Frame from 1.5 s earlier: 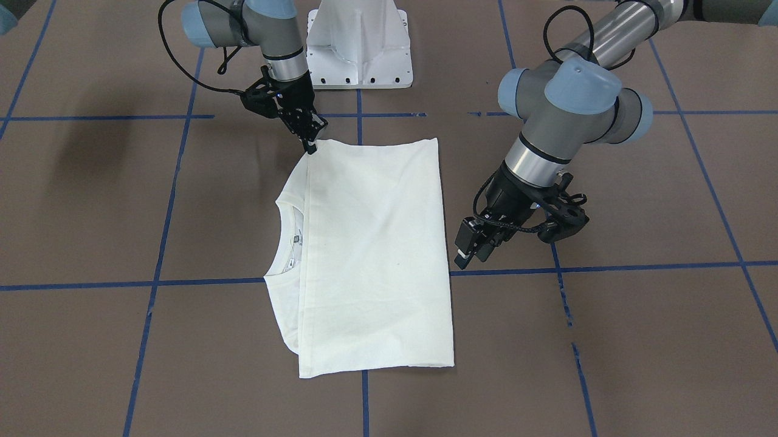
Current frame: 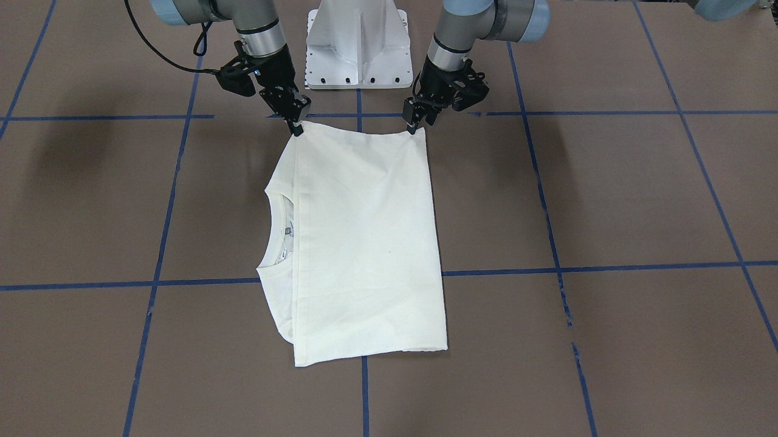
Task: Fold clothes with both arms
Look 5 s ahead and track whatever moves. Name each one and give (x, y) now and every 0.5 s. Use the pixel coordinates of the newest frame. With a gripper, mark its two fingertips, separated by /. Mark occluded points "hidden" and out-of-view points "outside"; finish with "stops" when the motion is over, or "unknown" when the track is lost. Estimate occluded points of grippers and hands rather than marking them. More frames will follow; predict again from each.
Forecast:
white T-shirt: (357, 246) (357, 244) (357, 242) (357, 238) (361, 230) (364, 222) (366, 222) (367, 228) (367, 234) stops
robot's left gripper: (428, 125)/(410, 133) (426, 128)/(411, 135) (418, 134)/(417, 134) (415, 101)/(414, 101) (410, 62)/(409, 63) (423, 120)/(422, 120) (437, 179)/(436, 179) (442, 215)/(442, 215) (448, 235)/(447, 235) (458, 217)/(446, 219) (449, 210)/(448, 210)
robot's right gripper: (299, 136)/(298, 135) (299, 135)/(298, 135) (298, 135)/(297, 135) (302, 124)/(301, 123) (290, 87)/(289, 86) (310, 154)/(308, 153) (310, 215)/(309, 214) (317, 240)/(315, 239) (312, 254)/(310, 253) (314, 263)/(313, 263) (312, 265)/(311, 264)

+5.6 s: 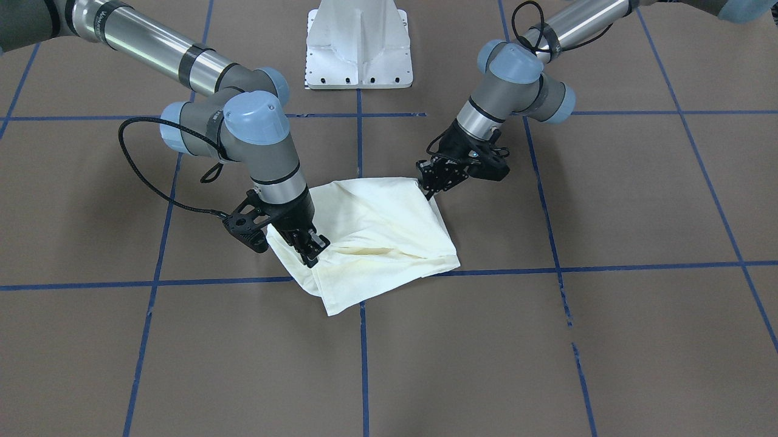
robot's left gripper: (421, 203)/(420, 203) (401, 177)/(401, 177) (401, 161)/(401, 161) (415, 141)/(415, 141) (389, 150)/(389, 150) (388, 168)/(388, 168) (397, 175)/(397, 175) (407, 176)/(407, 176) (464, 177)/(463, 177) (604, 181)/(604, 181) outside
robot's right gripper: (313, 265)/(311, 264) (313, 265)/(311, 264) (310, 267)/(309, 266) (308, 268)/(307, 267) (308, 269)/(307, 268) (308, 269)/(307, 269) (308, 269)/(307, 269) (309, 270)/(306, 268) (285, 280)/(255, 264) (124, 269)/(81, 259) outside

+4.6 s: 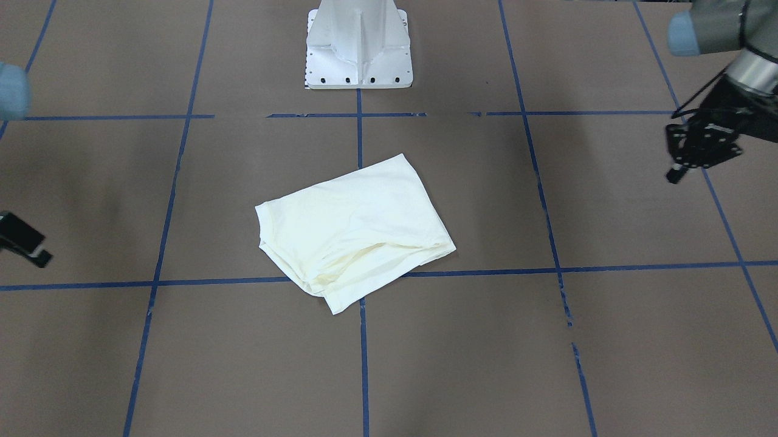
robot's left gripper: (664, 182)/(664, 182) outside outside outside outside outside outside outside outside outside outside
robot's right gripper: (53, 264)/(6, 258) outside outside outside outside outside outside outside outside stops

